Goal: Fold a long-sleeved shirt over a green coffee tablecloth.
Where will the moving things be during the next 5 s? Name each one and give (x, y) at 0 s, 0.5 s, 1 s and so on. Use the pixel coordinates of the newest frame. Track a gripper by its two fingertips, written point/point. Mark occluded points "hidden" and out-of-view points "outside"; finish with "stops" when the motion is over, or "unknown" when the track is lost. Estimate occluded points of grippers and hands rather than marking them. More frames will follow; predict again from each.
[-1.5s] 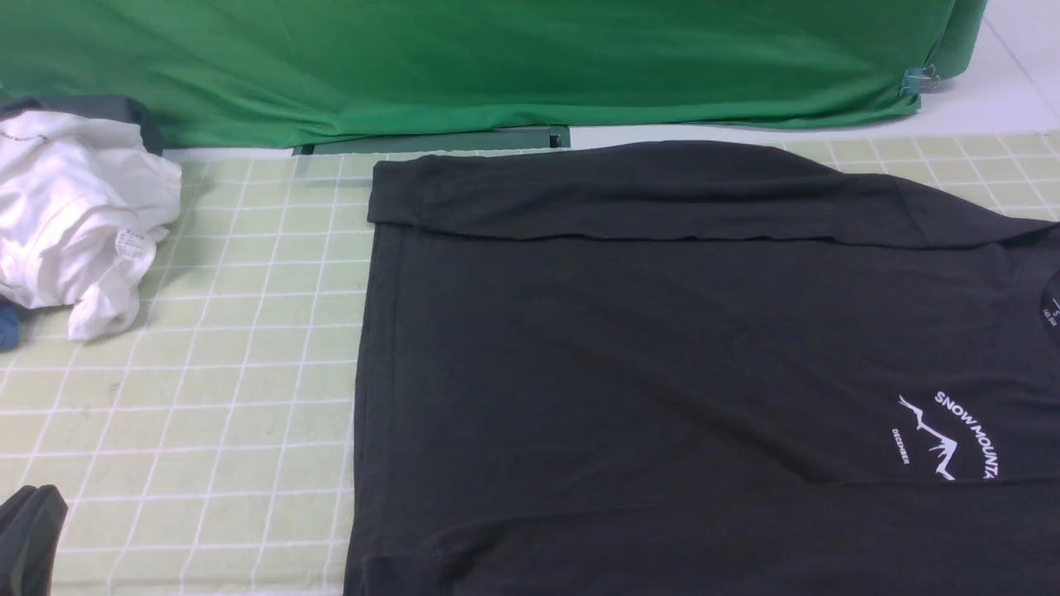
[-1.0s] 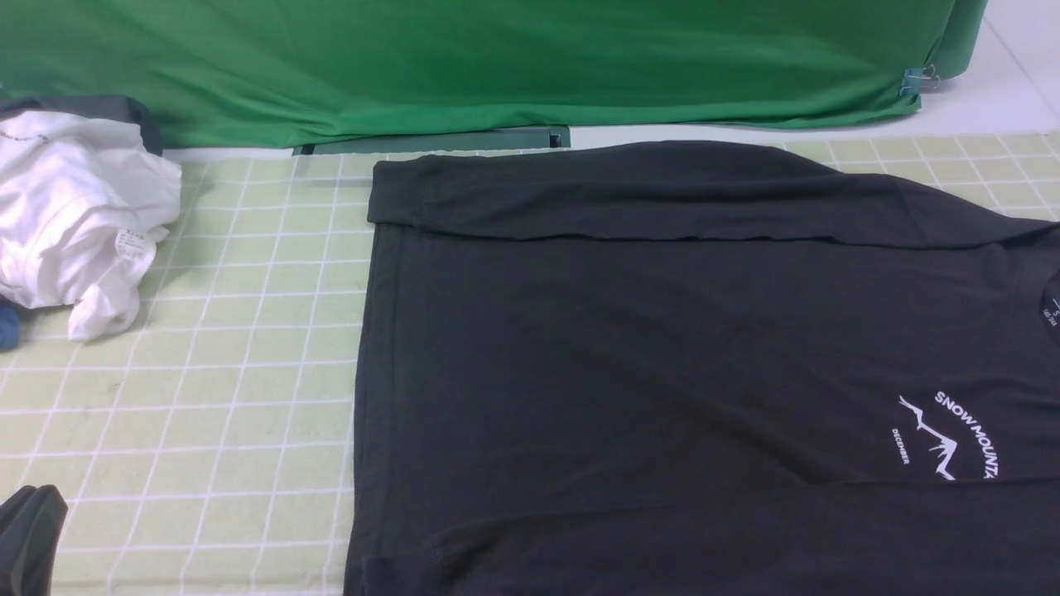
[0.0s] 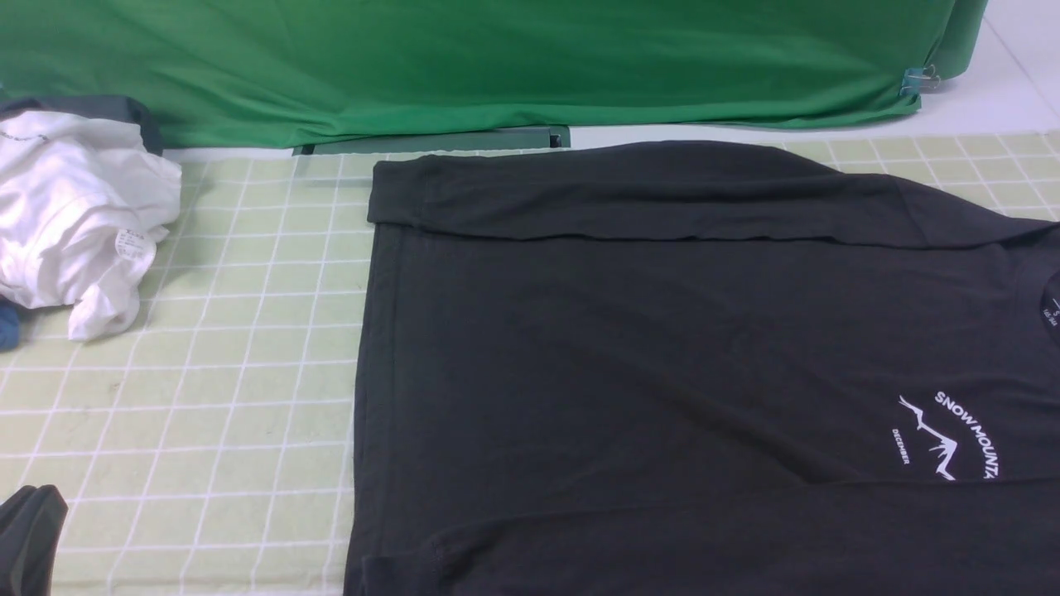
robot's left gripper: (36, 504)/(43, 504) (75, 481)/(76, 478) (85, 479)/(84, 475) (142, 363)/(145, 360) (320, 485)/(325, 484) (360, 549)/(399, 550) (358, 553)/(417, 556) (376, 563)/(405, 565) (364, 580)/(403, 581) (369, 560)/(413, 562) (383, 568)/(403, 571)

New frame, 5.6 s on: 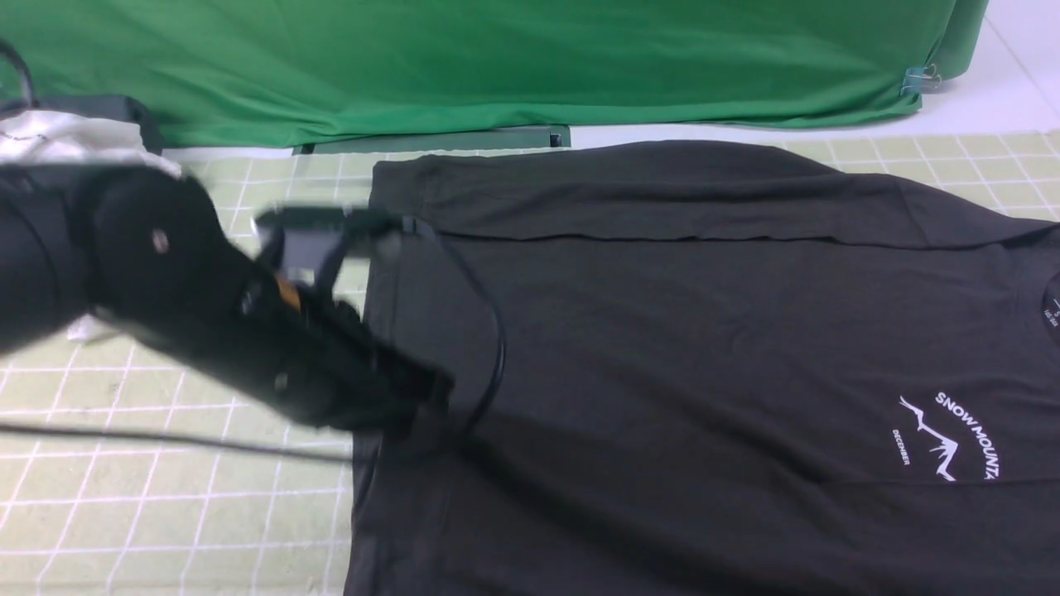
robot's left gripper: (398, 424)/(401, 425) (414, 265)/(417, 265) (405, 261)/(408, 261) (352, 155)/(382, 145) (348, 190)/(385, 171) (355, 207)/(387, 187) (378, 187)/(384, 183) (418, 140)/(420, 138) (444, 104)/(446, 103) (395, 345)/(398, 344) (379, 404)/(414, 397)

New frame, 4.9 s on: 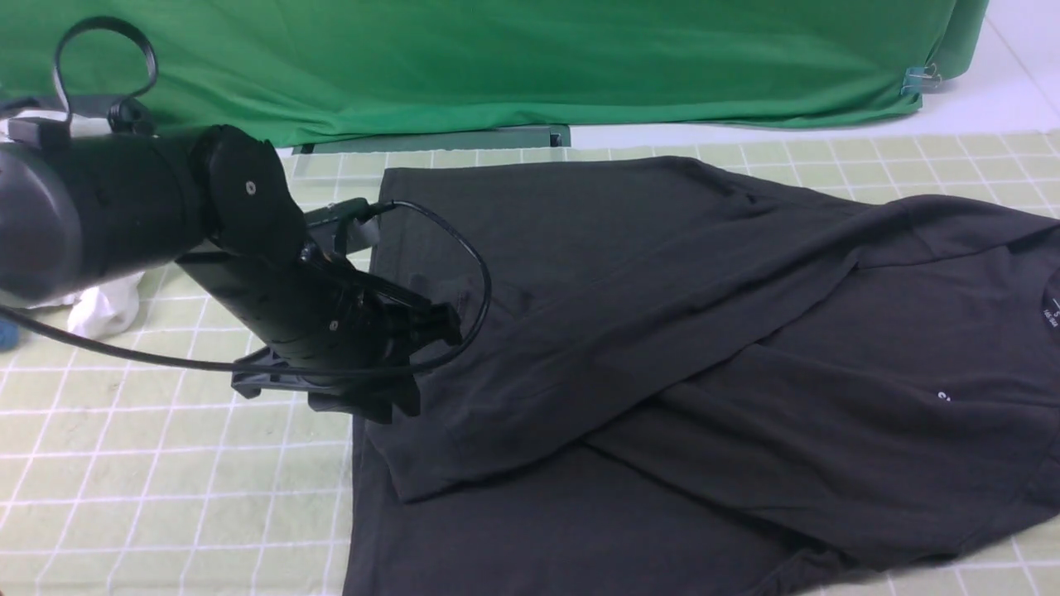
black long-sleeved shirt: (694, 377) (694, 377) (694, 377) (694, 377) (694, 377) (694, 377) (692, 382) (688, 390) (685, 397) (684, 405) (681, 419)
robot's left gripper: (393, 410)/(412, 405) (313, 401)/(377, 400) outside outside outside outside outside outside outside outside outside
robot's right gripper: outside outside outside outside outside outside (1055, 457)/outside outside/(914, 554) outside/(850, 564) outside/(836, 581) outside

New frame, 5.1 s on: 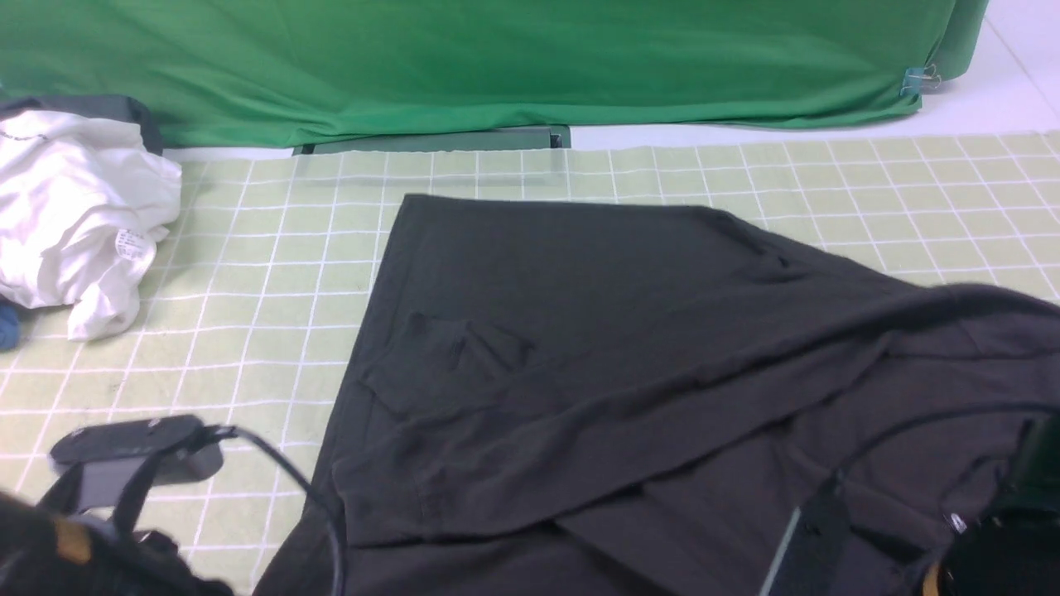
black long-sleeved shirt: (681, 424) (689, 404) (698, 384) (691, 357) (680, 337) stops
robot's left gripper: outside outside (350, 349)/(354, 349) (378, 233)/(381, 232) (385, 246)/(388, 245) (372, 239)/(376, 237) (318, 135)/(362, 120) (334, 133)/(381, 118) (340, 129)/(386, 115) (347, 148)/(392, 136) (352, 152)/(390, 141)
robot's right gripper: outside outside (893, 382)/(899, 378) (825, 269)/(831, 266) (782, 255)/(788, 252) (745, 219)/(769, 207) (848, 139)/(862, 133) outside outside outside outside

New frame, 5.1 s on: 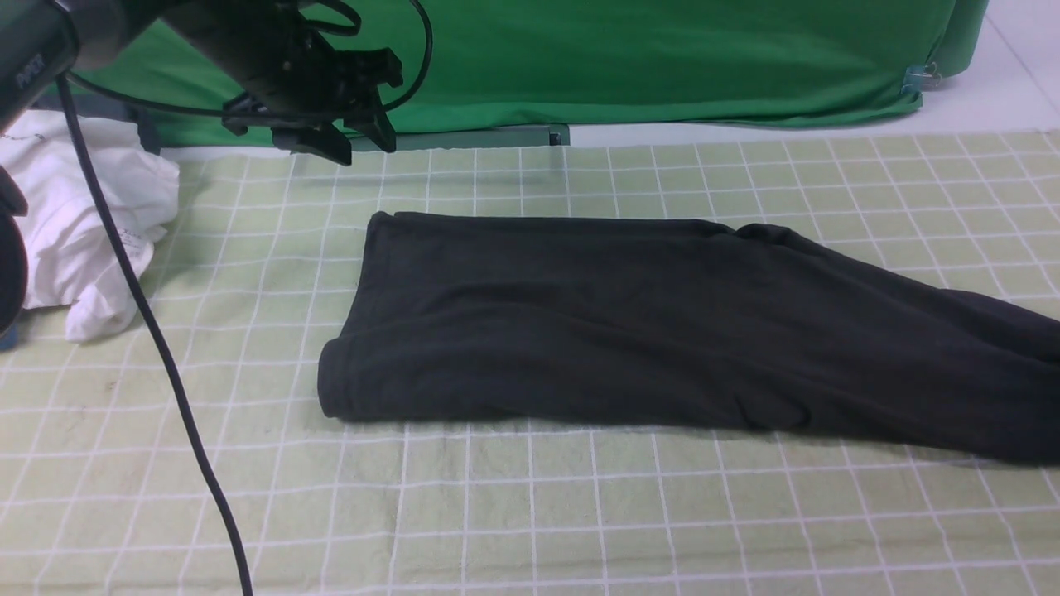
black long-sleeved shirt: (679, 331) (683, 330) (684, 329) (684, 329) (684, 329) (709, 335) (725, 341) (724, 344) (724, 349) (725, 356) (719, 390)
robot's left gripper: (352, 153)/(391, 143) (353, 153)/(391, 143) (353, 156)/(391, 146) (355, 158)/(393, 148) (355, 159)/(393, 149) (351, 218)/(364, 215) (450, 395)/(454, 395) (387, 322)/(393, 322) (373, 407)/(426, 406) (424, 453)/(438, 453) outside

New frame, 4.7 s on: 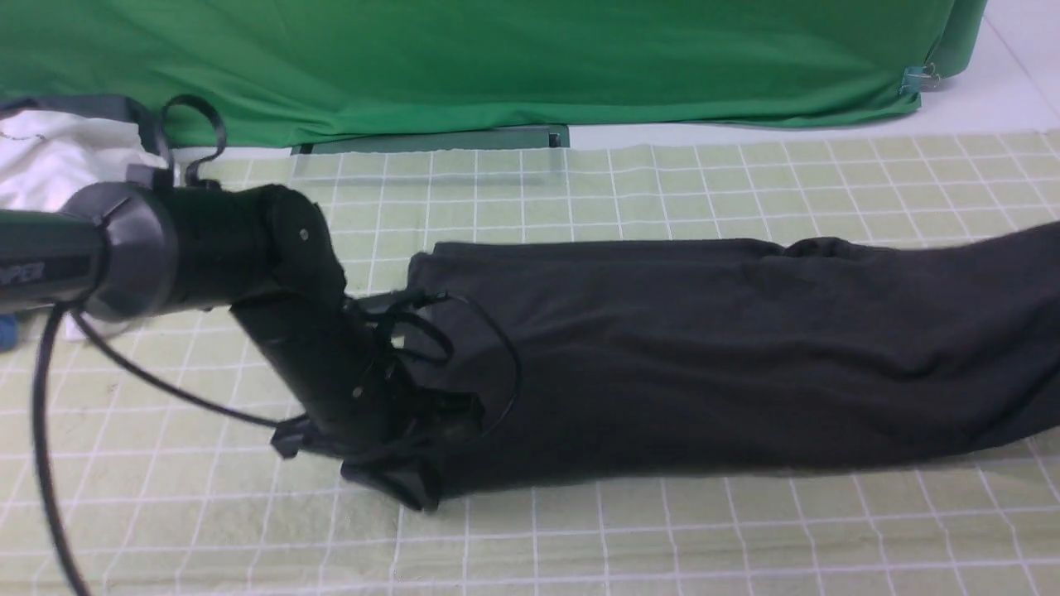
black long-sleeved shirt: (725, 359) (715, 411) (713, 434) (636, 437) (590, 443) stops
robot's left gripper: (428, 498)/(431, 498) (380, 591)/(385, 591) (361, 490)/(410, 494) (319, 210)/(346, 209) (278, 213)/(279, 213) (276, 227)/(278, 227) (276, 229)/(278, 229) (276, 231)/(278, 231) (286, 211)/(288, 210) (289, 202)/(291, 202) (289, 198)/(292, 197)
robot's right gripper: outside outside outside (678, 273)/(683, 272) (397, 372)/(417, 369) (404, 367)/(473, 346) (816, 327)/(817, 327) outside outside outside outside

